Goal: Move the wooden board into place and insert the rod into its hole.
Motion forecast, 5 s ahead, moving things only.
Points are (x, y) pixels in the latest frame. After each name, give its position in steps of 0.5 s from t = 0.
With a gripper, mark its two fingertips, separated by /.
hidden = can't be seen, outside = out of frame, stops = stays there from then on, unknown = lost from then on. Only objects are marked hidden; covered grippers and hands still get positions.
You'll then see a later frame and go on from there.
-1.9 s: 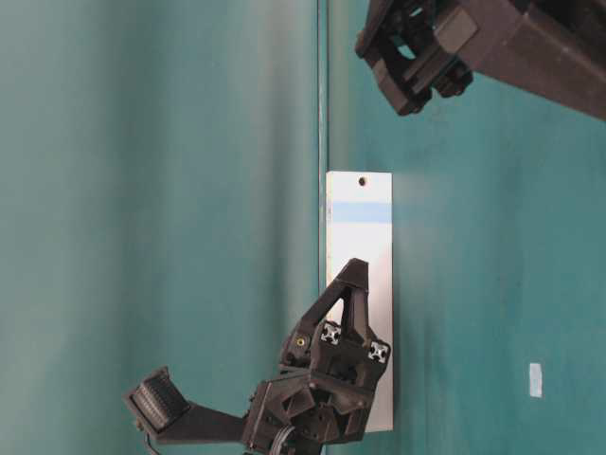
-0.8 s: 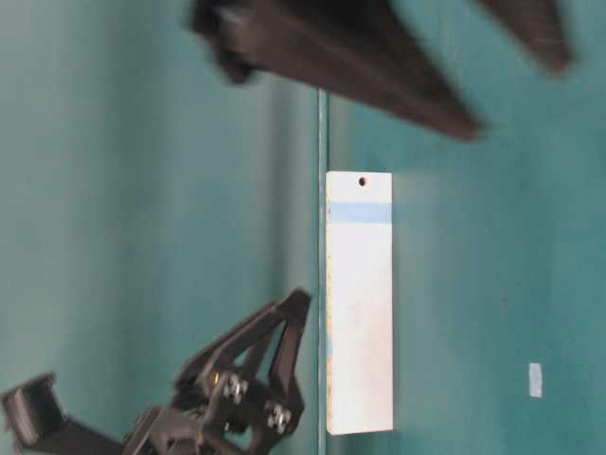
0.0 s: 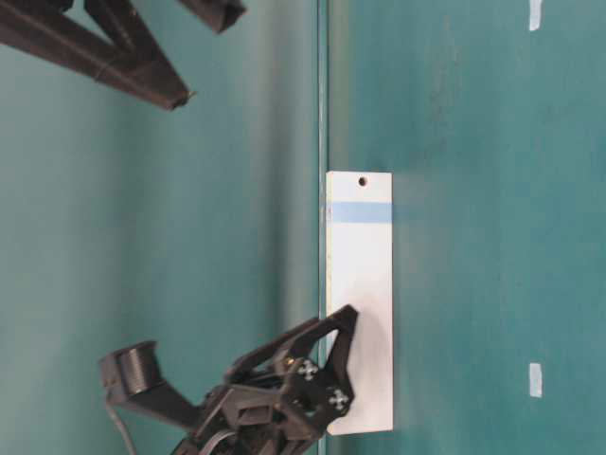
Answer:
white wooden board with blue stripe: (360, 302) (360, 302) (360, 302) (347, 301) (327, 253) (395, 149) (438, 115) (481, 82) (492, 73) stops
left gripper: (351, 307)/(318, 319) (399, 316)/(360, 327) (384, 312)/(367, 320) (372, 311)/(356, 319) (356, 261)/(341, 271) (431, 150)/(414, 160) (472, 81)/(454, 87) (512, 12)/(493, 13) (536, 0)/(482, 0) (518, 40)/(466, 57) (526, 139)/(477, 150)
right gripper: (181, 101)/(233, 21) (200, 81)/(243, 6) (193, 86)/(237, 13) (187, 84)/(230, 11) (180, 79)/(225, 7) (182, 73)/(228, 1) (180, 73)/(228, 2) (178, 74)/(227, 3) (180, 72)/(232, 1) (148, 103)/(199, 16) (243, 151)/(308, 85)

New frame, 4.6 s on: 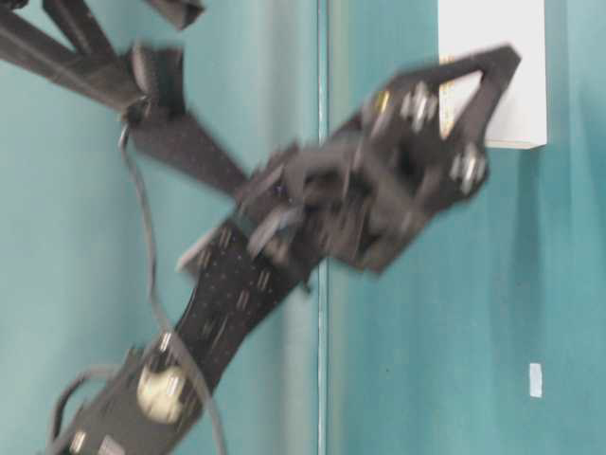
left gripper: (513, 48)/(464, 68) (529, 157)/(479, 166) (544, 265)/(495, 264) (530, 302)/(478, 299) (529, 305)/(477, 303) (530, 288)/(480, 288) (531, 279)/(481, 279) (533, 273)/(484, 273) (535, 262)/(487, 262) (538, 251)/(490, 251) (541, 238)/(494, 238)
right gripper: (142, 109)/(192, 19) (263, 159)/(331, 98) (385, 210)/(469, 177) (567, 340)/(585, 316) (604, 324)/(604, 311) (604, 313)/(604, 303) (604, 314)/(604, 310) (604, 315)/(604, 315) (604, 304)/(604, 304) (604, 293)/(604, 293) (572, 282)/(574, 282)

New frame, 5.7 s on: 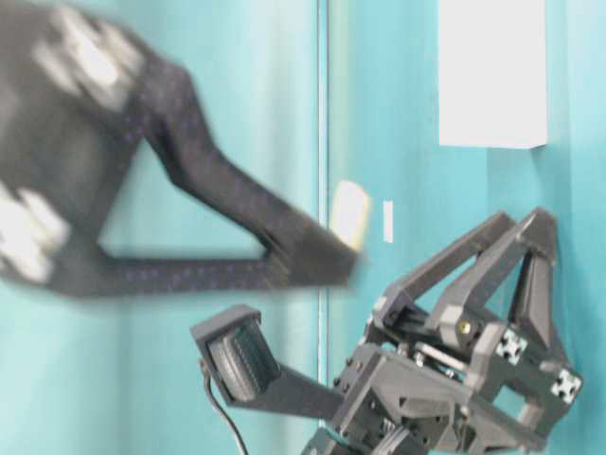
small wooden rod: (347, 225) (268, 184) (243, 125) (218, 66) (196, 9) (276, 31) (362, 57) (408, 72) (426, 78) (436, 80) (438, 76)
left gripper: (546, 210)/(505, 213) (565, 183)/(515, 188) (562, 148)/(512, 158) (560, 113)/(509, 127) (557, 79)/(507, 97) (547, 81)/(517, 95) stops
right gripper: (341, 265)/(354, 268) (259, 226)/(268, 227) (229, 163)/(238, 160) (200, 99)/(208, 92) (172, 37)/(179, 26) (249, 54)/(260, 45) (333, 77)/(346, 68) (379, 93)/(395, 83) (395, 101)/(413, 91) (405, 105)/(425, 94) (412, 93)/(432, 82)

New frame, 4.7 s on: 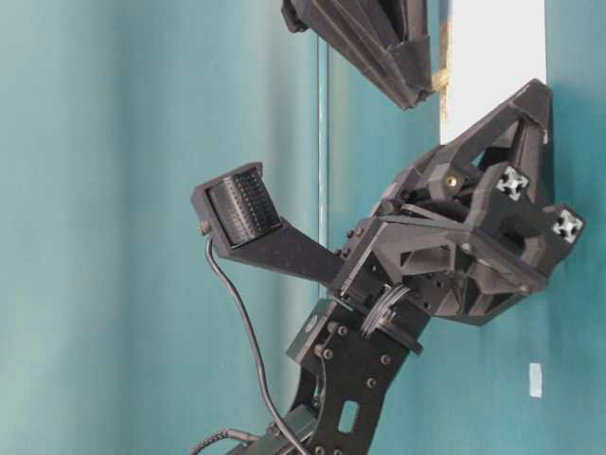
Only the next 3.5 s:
small wooden rod: (438, 80) (438, 74) (440, 72) (441, 67) hidden (440, 65) (440, 66) (444, 71)
left gripper: (543, 82)/(522, 94) (543, 82)/(522, 94) (543, 82)/(522, 94) (543, 82)/(522, 94) (543, 84)/(522, 95) (544, 85)/(523, 96) (544, 86)/(523, 98) (569, 92)/(502, 110)
right gripper: (409, 105)/(429, 94) (414, 86)/(434, 76) (419, 81)/(440, 71) (425, 77)/(445, 65) (425, 93)/(445, 81) (393, 90)/(427, 67) (312, 95)/(348, 69) (298, 76)/(333, 49)

